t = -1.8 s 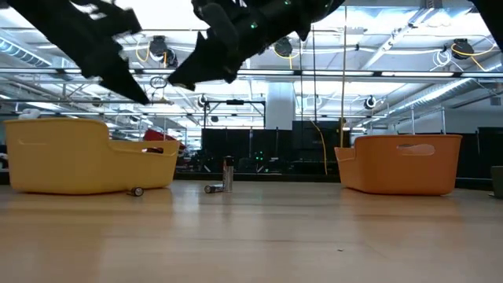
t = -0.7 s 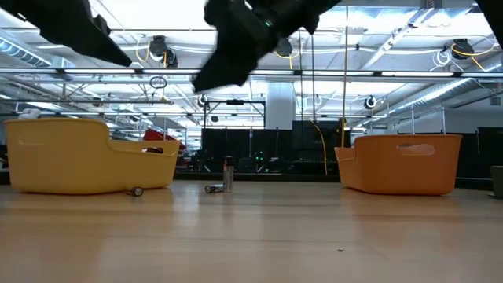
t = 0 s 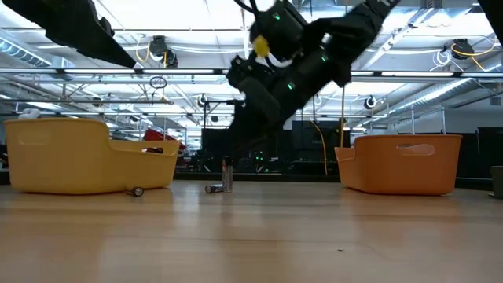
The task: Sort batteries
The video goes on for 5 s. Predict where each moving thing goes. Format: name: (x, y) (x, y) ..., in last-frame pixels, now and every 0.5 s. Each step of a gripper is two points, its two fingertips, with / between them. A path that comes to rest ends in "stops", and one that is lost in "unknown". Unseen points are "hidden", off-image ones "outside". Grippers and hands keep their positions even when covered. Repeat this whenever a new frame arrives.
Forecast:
black and silver battery: (228, 174) (228, 174) (219, 154) (192, 73) (191, 70) (159, 85) hidden hidden hidden hidden hidden
robot's left gripper: (135, 64)/(132, 61) (136, 64)/(133, 62) (138, 66)/(134, 65) (171, 71)/(169, 72) (198, 77)/(198, 75) (185, 93)/(185, 93) (106, 126)/(103, 126) (140, 119)/(119, 110) (136, 163)/(113, 174) (139, 171)/(111, 182) (148, 183)/(122, 189)
robot's right gripper: (213, 153)/(219, 156) (216, 164)/(223, 164) (217, 159)/(218, 159) (193, 63)/(194, 65) (190, 51)/(191, 53) (195, 63)/(201, 74) (221, 101)/(227, 108) (218, 112)/(225, 117) (221, 114)/(229, 118) (219, 111)/(227, 114) (219, 110)/(226, 114)

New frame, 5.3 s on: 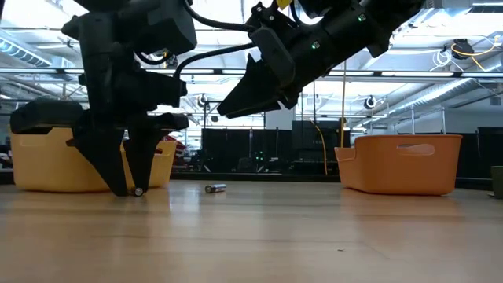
black and silver battery: (135, 192) (143, 191) (149, 130) (130, 122) hidden hidden hidden hidden hidden hidden hidden
black and silver battery: (215, 189) (215, 189) (215, 189) (215, 189) (215, 189) (215, 189) (215, 189) (213, 181) (278, 191) (404, 223) hidden
robot's left gripper: (141, 198)/(121, 204) (139, 197)/(136, 198) (151, 133)/(149, 133) (156, 119)/(145, 123) (210, 137)/(208, 137) (219, 172)/(219, 175) (214, 198)/(212, 203) (210, 170)/(209, 170) (169, 119)/(169, 119) (168, 117)/(165, 114) (182, 112)/(183, 109)
robot's right gripper: (220, 112)/(227, 115) (223, 116)/(230, 119) (251, 112)/(259, 112) (251, 112)/(260, 112) (277, 119)/(285, 116) (294, 131)/(301, 127) (298, 133)/(305, 128) (299, 131)/(305, 126) (307, 134)/(310, 131) outside/(496, 127) outside

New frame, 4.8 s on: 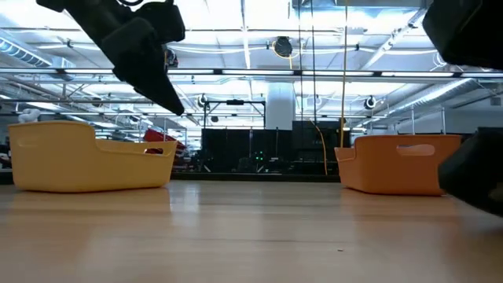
black and silver battery: hidden hidden (422, 208) (401, 208) (389, 208) stops
robot's left gripper: (182, 112)/(182, 110) (181, 112)/(181, 109) (187, 105)/(187, 100) (217, 144)/(210, 142) (229, 151)/(220, 151) (229, 151)/(220, 151) (221, 157)/(215, 155) (224, 151)/(215, 145) (219, 155)/(208, 150) (216, 158)/(203, 154) (214, 160)/(201, 156)
robot's right gripper: outside outside outside (428, 173)/(414, 172) (408, 215)/(396, 204) (410, 214)/(396, 203) (445, 203)/(420, 191) (481, 225)/(437, 206) (430, 192)/(383, 183) (412, 190)/(369, 185) (406, 207)/(365, 198)

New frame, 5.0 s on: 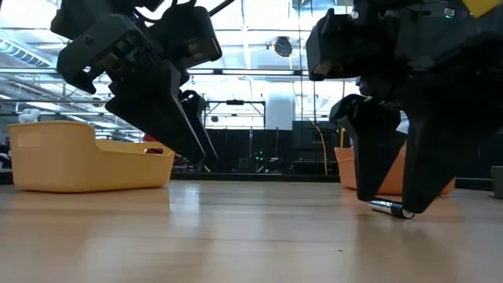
black and silver battery: (391, 208) (391, 208) (391, 208) (355, 183) (262, 120) (181, 70) (157, 47) hidden hidden hidden hidden
robot's left gripper: (214, 160)/(201, 156) (212, 161)/(199, 158) (211, 162)/(198, 159) (213, 158)/(200, 156) (212, 90)/(211, 103) (152, 41)/(152, 44) (130, 13)/(132, 9) (124, 7)/outside (113, 29)/(110, 19) (145, 47)/(145, 42) (143, 68)/(143, 65)
robot's right gripper: (406, 207)/(365, 198) (414, 224)/(370, 210) (408, 229)/(377, 217) (385, 210)/(364, 203) (256, 127)/(258, 127) (175, 72)/(183, 78) (150, 40)/(161, 50) (108, 65)/(130, 77) (160, 27)/(175, 45) (280, 35)/(284, 55) (342, 46)/(342, 67)

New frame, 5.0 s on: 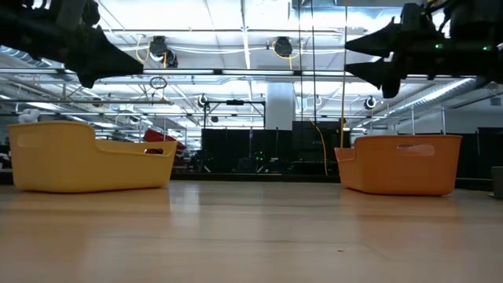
robot's left gripper: (143, 68)/(143, 65) (132, 70)/(132, 67) (128, 91)/(129, 88) stops
robot's right gripper: (342, 46)/(342, 67) (372, 42)/(371, 61) (393, 27)/(389, 44) (392, 35)/(385, 50) (388, 79)/(381, 85) stops

